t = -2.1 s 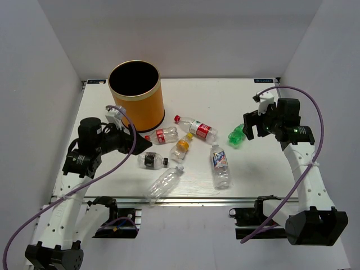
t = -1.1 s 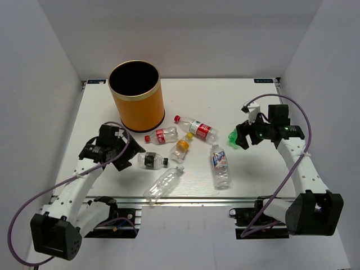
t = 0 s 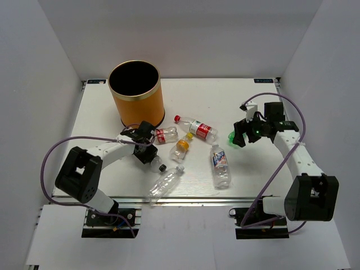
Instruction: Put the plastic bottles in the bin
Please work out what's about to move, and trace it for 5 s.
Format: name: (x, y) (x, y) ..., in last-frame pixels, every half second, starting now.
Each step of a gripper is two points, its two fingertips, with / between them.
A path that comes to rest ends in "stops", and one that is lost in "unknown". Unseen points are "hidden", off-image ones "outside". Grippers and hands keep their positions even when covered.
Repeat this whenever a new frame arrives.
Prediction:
small black-label bottle: (154, 161) (165, 121) (152, 63) (134, 83) hidden hidden hidden hidden hidden hidden hidden
green bottle: (238, 135) (238, 135) (238, 135) (239, 134) (244, 130) (244, 122) (227, 91) (163, 62) (146, 75) (131, 89) hidden
clear unlabelled bottle: (164, 184) (164, 184) (164, 184) (164, 184) (164, 184) (164, 184) (164, 184) (164, 184) (164, 185) (165, 182) (171, 147)
robot's left gripper: (149, 160)/(155, 155) (160, 111)/(169, 107) (136, 59)/(146, 54) (120, 67)/(138, 61) (143, 103)/(161, 108) (154, 150)/(170, 157) (161, 162)/(175, 171) (160, 173)/(175, 183) (159, 181)/(175, 190) (159, 184)/(176, 192) (163, 182)/(173, 187)
robot's right gripper: (233, 141)/(246, 134) (232, 128)/(244, 123) (235, 126)/(247, 124) (234, 132)/(249, 133) (235, 139)/(251, 142) (240, 131)/(252, 131) (226, 93)/(236, 89) (164, 80)/(169, 69) (134, 83)/(138, 73) (134, 79)/(142, 65) (205, 50)/(205, 50)

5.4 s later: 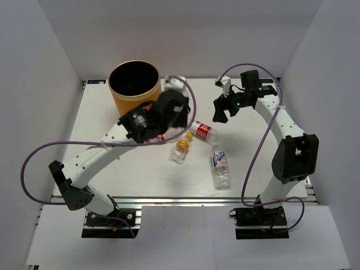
clear unlabelled bottle: (175, 120) hidden (138, 88) hidden (138, 88) stops
large red-capped bottle: (197, 128) (197, 128) (196, 128) (193, 117) (181, 73) (158, 57) (136, 72) (133, 85) stops
robot's left gripper: (173, 114)/(185, 116) (127, 74)/(138, 71) (112, 72)/(131, 66) (145, 111)/(163, 115) (164, 148)/(179, 154) (168, 153)/(184, 160) (165, 154)/(181, 160) (168, 153)/(184, 160) (176, 149)/(185, 154) (172, 87)/(186, 89) (118, 64)/(134, 59)
robot's right gripper: (213, 120)/(221, 109) (206, 127)/(213, 115) (202, 132)/(209, 121) (201, 130)/(203, 127) (193, 88)/(197, 82) (152, 60)/(155, 53) (127, 81)/(134, 67) (169, 55)/(178, 45) (216, 95)/(221, 91) (222, 133)/(231, 124) (217, 152)/(226, 146)

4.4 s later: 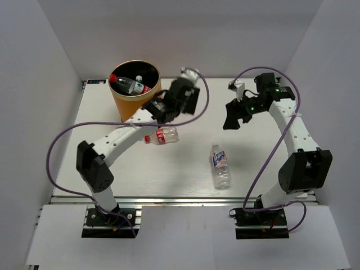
large red-capped bottle: (132, 86) (132, 86) (132, 89) (133, 92) (134, 93) stops
small yellow-capped bottle: hidden hidden (139, 80) (145, 87) (147, 90) (147, 90) (147, 90) hidden hidden hidden hidden
blue-label water bottle: (220, 166) (220, 166) (220, 166) (222, 164) (214, 142) (191, 81) (158, 55) (143, 74) (137, 85) stops
small red-label cola bottle: (163, 136) (163, 136) (163, 136) (163, 136) (163, 136) (163, 136) (163, 136) hidden (164, 136) (165, 136) (167, 112)
robot's left gripper: (179, 100)/(192, 104) (121, 61)/(135, 57) (124, 69)/(143, 65) (145, 105)/(164, 110) (154, 131)/(170, 138) (154, 149)/(169, 157) (150, 156)/(167, 164) (158, 147)/(174, 157) (166, 132)/(177, 146) (163, 124)/(174, 138) (163, 133)/(169, 141)
robot's right gripper: (223, 128)/(232, 119) (217, 151)/(226, 145) (219, 161)/(230, 155) (211, 162)/(225, 157) (211, 159)/(221, 154) (186, 74)/(196, 63) (150, 53)/(158, 42) (140, 64)/(149, 52) (229, 47)/(230, 47) (221, 114)/(229, 110) (223, 117)/(226, 116)

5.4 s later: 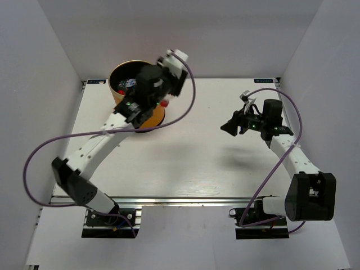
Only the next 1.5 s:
small red-label cola bottle: (168, 92) hidden hidden (141, 88)
robot's left gripper: (170, 70)/(183, 78) (131, 48)/(144, 48) (122, 57)/(143, 58) (160, 97)/(175, 108)
robot's right gripper: (221, 127)/(228, 121) (220, 140)/(229, 131) (220, 142)/(229, 132) (221, 129)/(234, 122)

